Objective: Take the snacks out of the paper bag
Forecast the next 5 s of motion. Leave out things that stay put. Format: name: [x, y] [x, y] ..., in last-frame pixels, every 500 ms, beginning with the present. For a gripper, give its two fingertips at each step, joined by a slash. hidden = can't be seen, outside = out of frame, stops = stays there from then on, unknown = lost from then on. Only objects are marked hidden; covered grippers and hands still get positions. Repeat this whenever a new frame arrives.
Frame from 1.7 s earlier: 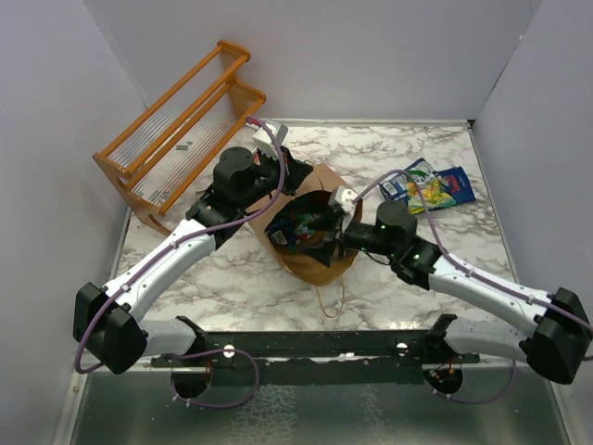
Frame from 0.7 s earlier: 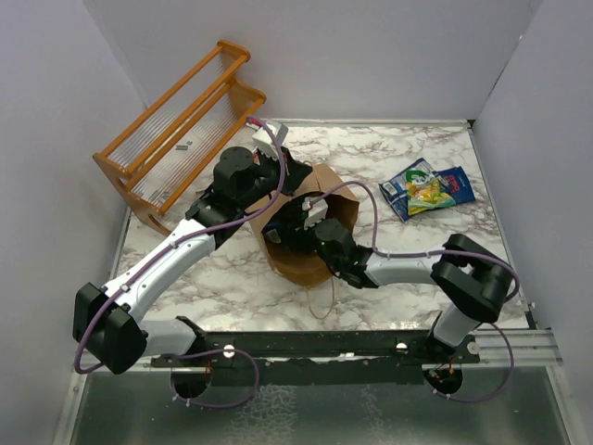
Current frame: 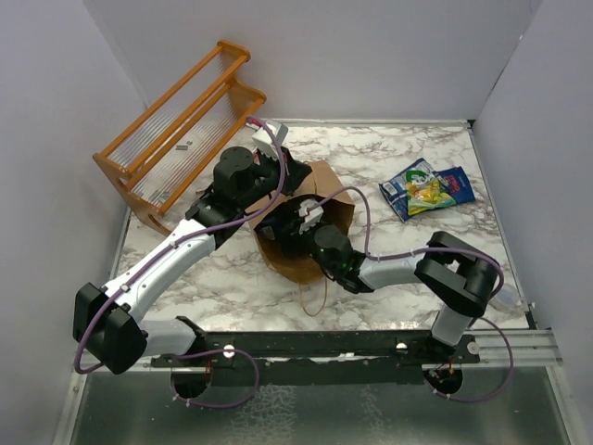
dark blue snack bag: [271, 228] hidden hidden [286, 227] [306, 218] [323, 217] [350, 206] [381, 184] hidden hidden hidden
robot's right gripper: [274, 234]/[293, 222] [270, 223]/[283, 215] [276, 218]/[278, 217] [294, 226]/[295, 225] [321, 216]/[322, 215] [328, 225]/[330, 223] [360, 215]/[361, 213] [400, 172]/[403, 171] [443, 195]/[445, 196] [440, 214]/[454, 225] [410, 183]/[440, 196]

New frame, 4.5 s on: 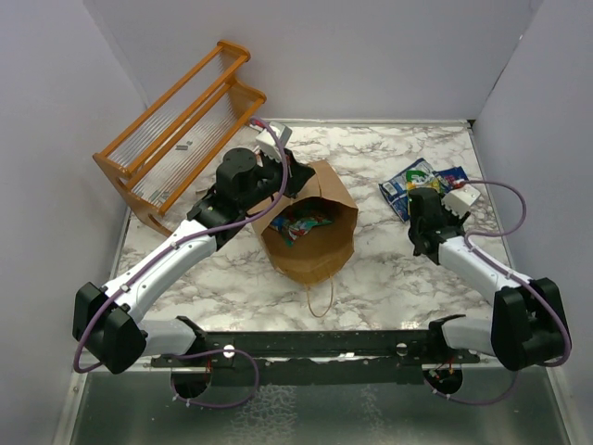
green and red candy packet: [301, 227] [301, 227] [301, 227] [301, 227] [301, 227] hidden hidden hidden hidden [309, 222] [338, 198]
robot's right gripper: [442, 215]/[453, 223] [412, 184]/[442, 198] [366, 195]/[392, 177] [310, 271]/[316, 230] [305, 255]/[308, 221] [307, 237]/[309, 208] [302, 230]/[305, 206] [299, 223]/[300, 217] [304, 224]/[304, 221] [314, 231]/[315, 229] [334, 236]/[335, 233]

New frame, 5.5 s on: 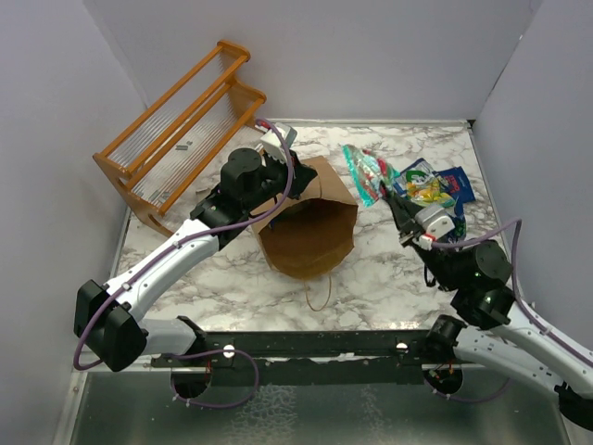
green and red candy packet: [369, 173] [402, 157] [409, 158] [401, 165] [397, 170] stops
robot's right gripper: [383, 190]/[386, 188] [401, 153]/[404, 152] [409, 158]/[411, 157] [382, 169]/[407, 162] [369, 176]/[400, 162] [330, 252]/[339, 213] [294, 256]/[297, 224] [290, 217]/[295, 188] [288, 205]/[294, 177] [293, 191]/[295, 182] [297, 189]/[298, 187]

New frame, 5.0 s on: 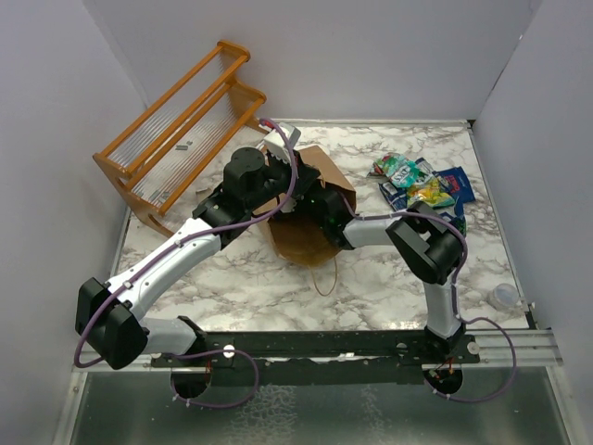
teal and white snack pouch: hidden hidden hidden hidden hidden hidden hidden [310, 223] [341, 208] [383, 164] [402, 149]
robot's right gripper: [297, 189]/[298, 187] [285, 200]/[297, 174] [279, 194]/[291, 174] [287, 188]/[289, 184] [298, 201]/[299, 199] [303, 209]/[304, 207] [314, 218]/[315, 217] [327, 222]/[328, 220] [359, 212]/[360, 210] [405, 173]/[407, 172] [417, 152]/[419, 152]

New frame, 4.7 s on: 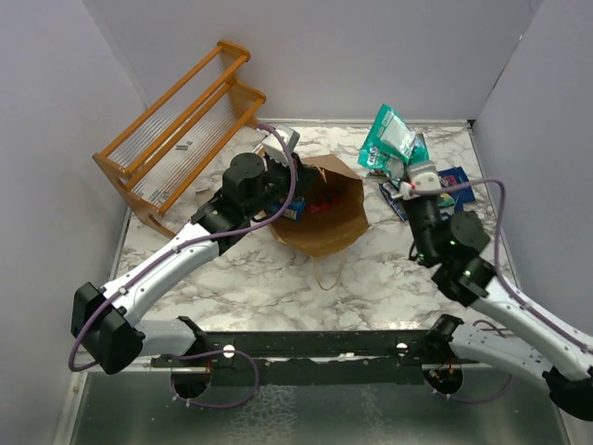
brown paper bag: [313, 204] [313, 210] [309, 223] [310, 220] [311, 217] [307, 215] [300, 214] [297, 212] [292, 209] stops
teal and white snack pouch: [392, 143] [408, 152] [406, 173] [406, 177] [407, 180] stops
robot's left gripper: [316, 169]/[317, 169] [332, 190]/[332, 190] [328, 211]/[329, 211] [328, 204]/[328, 205] [327, 176]/[327, 176] [322, 180]/[322, 180] [310, 179]/[310, 179] [315, 180]/[315, 181] stops
robot's right gripper: [404, 161]/[407, 160] [418, 160]/[420, 160] [410, 178]/[417, 179] [387, 160]/[416, 156] [343, 229]/[357, 196] [316, 274]/[317, 243] [297, 254]/[303, 226] [292, 229]/[300, 208] [278, 220]/[289, 199] [291, 222]/[301, 204] [281, 221]/[294, 199]

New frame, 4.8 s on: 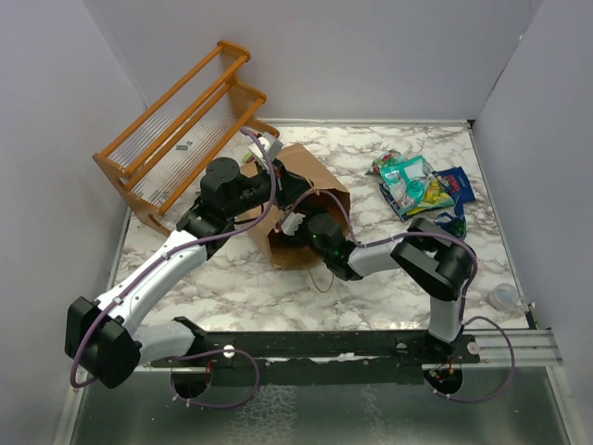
bright blue snack bar: hidden hidden hidden hidden hidden [283, 228] [303, 226] [347, 186] [386, 163] [403, 191] [410, 224]
robot's left gripper: [313, 182]/[313, 183] [317, 185]/[317, 185] [320, 188]/[320, 188] [321, 188]/[321, 188] [317, 186]/[318, 186] [309, 182]/[310, 182] [297, 177]/[297, 177] stops
robot's right gripper: [288, 224]/[302, 203] [266, 222]/[281, 200] [257, 215]/[271, 194] [266, 210]/[272, 201] [276, 213]/[278, 210] [293, 229]/[296, 225] [314, 228]/[316, 224] [357, 201]/[360, 197] [392, 178]/[398, 176] [409, 212]/[414, 213] [410, 218]/[422, 225]

